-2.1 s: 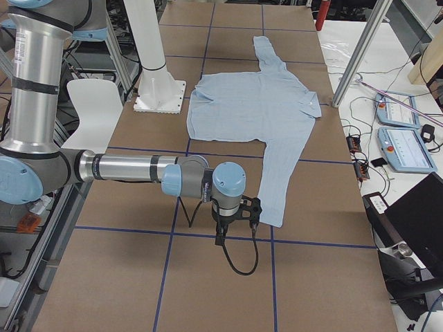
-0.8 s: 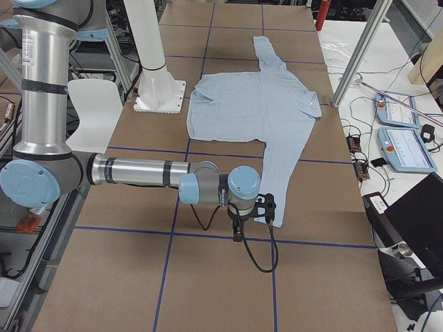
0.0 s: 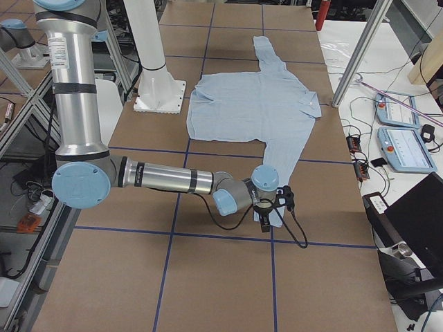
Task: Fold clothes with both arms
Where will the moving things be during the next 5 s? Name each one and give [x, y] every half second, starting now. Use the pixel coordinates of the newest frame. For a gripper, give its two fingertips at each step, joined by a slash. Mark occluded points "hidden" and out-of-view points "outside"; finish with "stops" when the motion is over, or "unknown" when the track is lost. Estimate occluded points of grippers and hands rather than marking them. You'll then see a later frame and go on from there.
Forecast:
light blue long-sleeved shirt: [259, 116] [259, 116] [259, 116] [258, 115] [258, 113] [257, 110] [256, 106] stops
robot's right gripper: [260, 207]/[263, 228] [259, 208]/[263, 228] [258, 214]/[260, 225] [260, 215]/[261, 218] [266, 199]/[266, 200] [276, 153]/[276, 153] [278, 94]/[278, 95] [274, 68]/[274, 68] [272, 74]/[272, 75] [265, 74]/[265, 74] [254, 68]/[257, 75]

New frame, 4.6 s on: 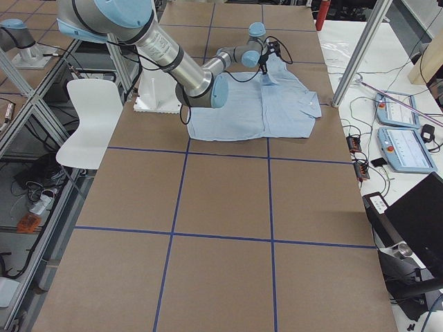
robot's left gripper: outside/[260, 1] outside/[261, 1] [265, 5]/[264, 11] [264, 21]/[262, 27] [263, 30]/[261, 36] [262, 34]/[260, 39] [262, 36]/[261, 39] [261, 38]/[260, 41] [261, 39]/[261, 40] [261, 38]/[261, 39] [266, 36]/[266, 36]
robot's right gripper: [262, 72]/[262, 74] [254, 66]/[257, 75] [260, 64]/[263, 75] [268, 70]/[271, 82] [272, 78]/[275, 91] [272, 81]/[275, 93] [272, 81]/[275, 93] [272, 81]/[276, 94] [272, 83]/[275, 95] [272, 86]/[275, 98] [272, 91]/[276, 104]

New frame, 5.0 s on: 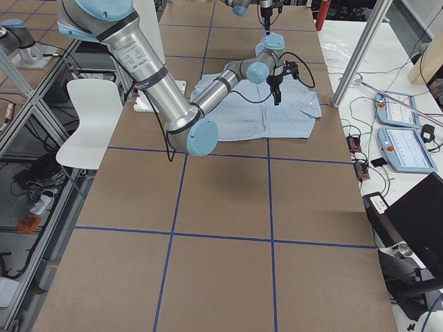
robot's left gripper: [267, 36]/[267, 36] [273, 38]/[273, 38] [276, 41]/[276, 41] [282, 51]/[282, 51] [278, 68]/[278, 68] [274, 91]/[274, 92] [272, 95]/[275, 97] [267, 88]/[272, 91] [253, 68]/[256, 72] [244, 49]/[244, 53] [241, 46]/[241, 50]
robot's right gripper: [272, 92]/[276, 105] [281, 111]/[286, 124] [285, 131]/[293, 145] [286, 135]/[293, 150] [286, 138]/[294, 152] [287, 139]/[294, 153] [287, 139]/[294, 154] [279, 137]/[285, 152] [248, 127]/[250, 142] [218, 125]/[217, 139] [202, 126]/[201, 138]

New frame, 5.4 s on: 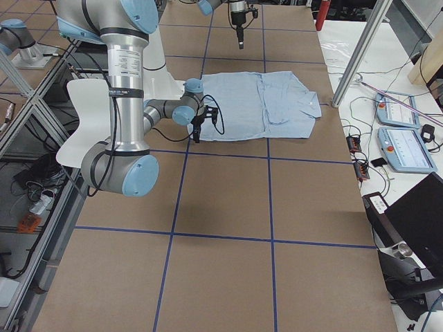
robot's left gripper: [241, 46]/[241, 50] [241, 45]/[242, 50] [241, 45]/[242, 50] [236, 50]/[236, 55] [212, 63]/[213, 70] [206, 70]/[208, 78] [206, 72]/[208, 80] [204, 74]/[205, 80] [204, 76]/[205, 80] [204, 78]/[204, 79] [205, 75]/[205, 75]
robot's right gripper: [199, 131]/[197, 143] [196, 135]/[195, 143] [194, 138]/[194, 140] [194, 134]/[194, 134] [195, 129]/[195, 129] [197, 127]/[197, 127] [198, 127]/[198, 127] [198, 127]/[198, 127] [199, 127]/[199, 127] stops

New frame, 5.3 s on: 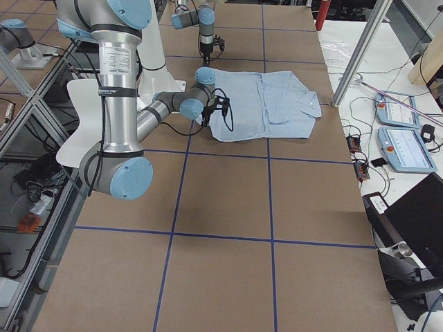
light blue long-sleeved shirt: [257, 105] [260, 105] [264, 105] [268, 105] [272, 104] [276, 104] [280, 104] stops
robot's left gripper: [206, 72]/[206, 72] [210, 70]/[210, 70] [211, 68]/[211, 68] [221, 64]/[221, 64] [243, 59]/[243, 59] [267, 55]/[267, 55] [277, 58]/[277, 58] [282, 63]/[282, 63] [283, 64]/[284, 66] [279, 58]/[285, 63] [278, 55]/[284, 60]
robot's right gripper: [207, 126]/[207, 126] [212, 127]/[212, 127] [218, 128]/[218, 128] [230, 124]/[230, 124] [254, 116]/[254, 116] [282, 113]/[282, 113] [293, 111]/[293, 112] [295, 118]/[295, 118] [296, 119]/[295, 119] [294, 114]/[291, 127] [273, 121]/[271, 136]

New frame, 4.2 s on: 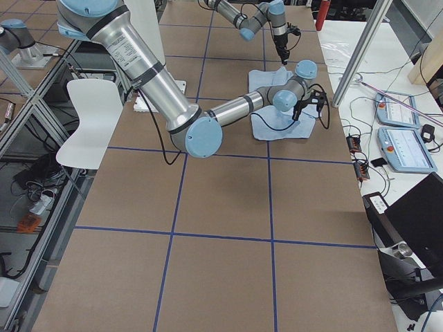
light blue long-sleeved shirt: [282, 105] [282, 105] [282, 105] [282, 105] [282, 106] [275, 112] [268, 118] [253, 124] [232, 128] [211, 133] [206, 134]
robot's left gripper: [282, 63]/[285, 65] [278, 56]/[284, 61] [278, 55]/[284, 60] [278, 55]/[284, 60] [276, 54]/[282, 59] [276, 54]/[282, 58] [276, 52]/[282, 56] [273, 49]/[279, 53] [267, 50]/[273, 54] [255, 60]/[259, 64] [237, 80]/[241, 86]
robot's right gripper: [296, 116]/[295, 122] [286, 115]/[284, 130] [268, 124]/[266, 139] [263, 131]/[262, 142] [260, 132]/[259, 141] [257, 136]/[257, 136] [240, 142]/[240, 143] [197, 133]/[197, 134] [157, 118]/[157, 119] [178, 103]/[179, 116] [208, 97]/[209, 115]

